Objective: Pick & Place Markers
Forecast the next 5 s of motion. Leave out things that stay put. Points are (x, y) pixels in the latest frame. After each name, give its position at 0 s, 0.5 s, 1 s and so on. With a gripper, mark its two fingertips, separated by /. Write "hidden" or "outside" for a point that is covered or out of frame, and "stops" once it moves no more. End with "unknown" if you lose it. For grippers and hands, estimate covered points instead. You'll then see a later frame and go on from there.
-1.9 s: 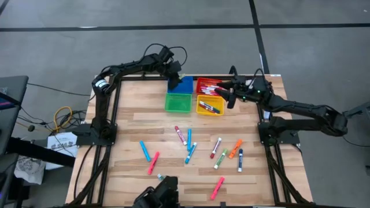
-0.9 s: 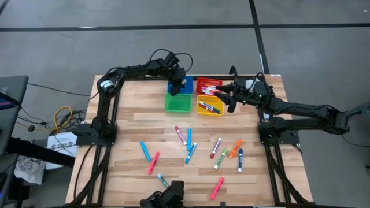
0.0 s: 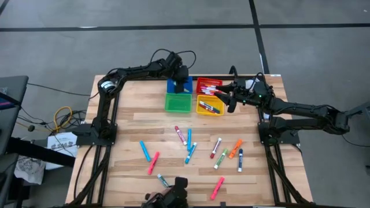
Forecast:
robot's left gripper: (189, 80)/(189, 83) (189, 74)/(190, 77) (168, 100)/(169, 103) (162, 131)/(163, 132) (151, 143)/(153, 143) (147, 146)/(151, 146) (145, 148)/(153, 147) (143, 153)/(150, 152) (141, 152)/(147, 150) stops

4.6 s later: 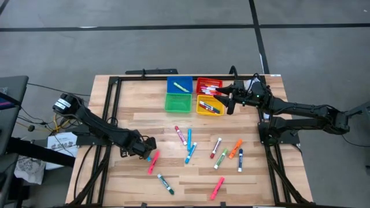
blue highlighter: (145, 151) (145, 151) (144, 151) (143, 144) (154, 134) (162, 120) (167, 104) (174, 91) (179, 84) stops
robot's left gripper: (141, 152)/(147, 150) (140, 153)/(146, 152) (142, 152)/(145, 152) (140, 145)/(143, 145) (157, 133)/(158, 135) (161, 128)/(162, 129) (169, 104)/(170, 105) (176, 88)/(177, 89) (180, 82)/(181, 84) (179, 84)/(180, 86) (182, 85)/(182, 87)

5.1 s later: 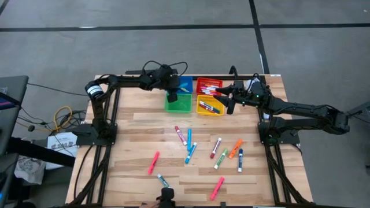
robot's left gripper: (180, 87)/(181, 89) (180, 86)/(180, 89) (180, 84)/(180, 89) (178, 71)/(180, 76) (176, 103)/(177, 108) (176, 133)/(178, 137) (170, 159)/(172, 161) (156, 166)/(160, 168) (153, 163)/(157, 164) stops

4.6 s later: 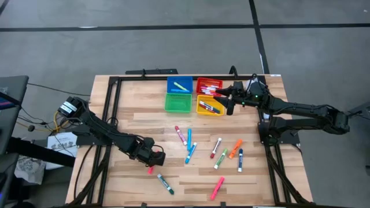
pink highlighter: (154, 163) (154, 163) (154, 163) (154, 163) (153, 154) (154, 144) (156, 137) (162, 123) (168, 106) (174, 89) (179, 81)
robot's left gripper: (152, 160)/(156, 161) (152, 161)/(156, 162) (152, 163)/(156, 164) (151, 161)/(154, 162) (152, 153)/(154, 154) (153, 143)/(156, 144) (155, 138)/(157, 139) (164, 125)/(165, 126) (170, 103)/(171, 105) (176, 87)/(177, 89) (180, 77)/(181, 79)

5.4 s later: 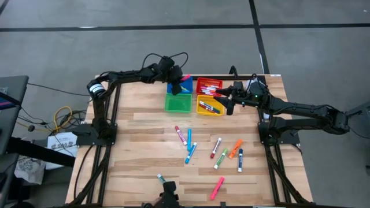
pink highlighter: (182, 80) (180, 83) (180, 84) (180, 84) (179, 87) stops
robot's left gripper: (183, 80)/(184, 82) (181, 83)/(181, 85) (180, 85)/(180, 87) (180, 84)/(180, 87) (180, 83)/(181, 88) (186, 81)/(188, 85) (188, 106)/(190, 111) (182, 132)/(185, 135) (176, 154)/(180, 155) (177, 148)/(180, 152) (167, 131)/(170, 135)
robot's right gripper: (213, 97)/(215, 92) (214, 96)/(215, 91) (214, 96)/(215, 91) (214, 96)/(215, 91) (214, 96)/(215, 91) (214, 96)/(215, 91) (214, 97)/(215, 92) (214, 98)/(215, 93) (214, 98)/(215, 93) (213, 104)/(214, 99) (216, 136)/(213, 129)

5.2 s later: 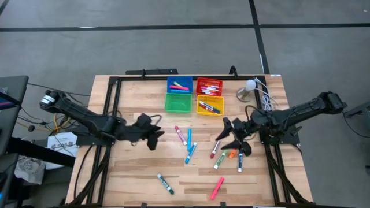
orange highlighter: (235, 148) (235, 148) (235, 148) (235, 148) (235, 148) (235, 148) (234, 148) (230, 148) (229, 150) (228, 152) (231, 156)
green and white marker: (220, 159) (220, 159) (220, 159) (220, 159) (220, 159) (220, 159) (220, 159) (215, 155) (213, 154) stops
robot's left gripper: (162, 128)/(165, 132) (155, 129)/(155, 133) stops
robot's right gripper: (220, 147)/(216, 140) (218, 157)/(215, 149) (229, 161)/(227, 154) (236, 153)/(234, 146) (237, 154)/(234, 147) (236, 154)/(234, 147) (235, 151)/(233, 146) (234, 147)/(233, 144) (232, 144)/(231, 143) (227, 156)/(226, 154) (233, 158)/(231, 157)

